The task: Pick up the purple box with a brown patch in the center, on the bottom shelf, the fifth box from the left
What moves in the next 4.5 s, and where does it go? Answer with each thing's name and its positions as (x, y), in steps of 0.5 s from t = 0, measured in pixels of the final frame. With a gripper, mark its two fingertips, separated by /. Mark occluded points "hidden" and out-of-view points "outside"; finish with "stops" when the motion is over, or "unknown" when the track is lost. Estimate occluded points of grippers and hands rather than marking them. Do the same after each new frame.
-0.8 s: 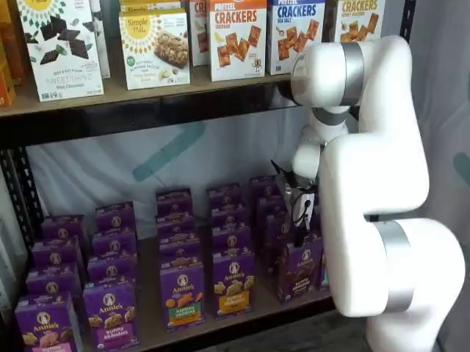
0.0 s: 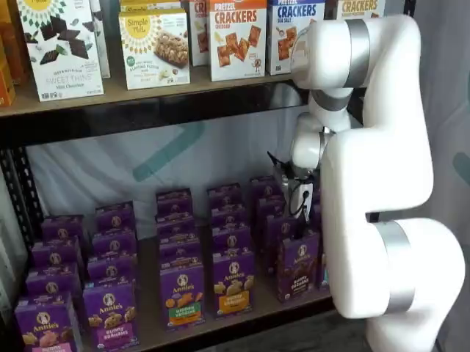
purple Annie's box with brown patch: (298, 267) (298, 268) (298, 268) (298, 268) (298, 268) (297, 268) (297, 267) (297, 266) (294, 269) (289, 276)
robot gripper: (298, 238)/(292, 229) (301, 247)/(294, 235) (303, 252)/(295, 239) (303, 255)/(295, 243) (303, 257)/(295, 245) (301, 258)/(295, 248) (300, 258)/(296, 251) (300, 258)/(296, 250) (297, 260)/(293, 252) (292, 268)/(288, 260)

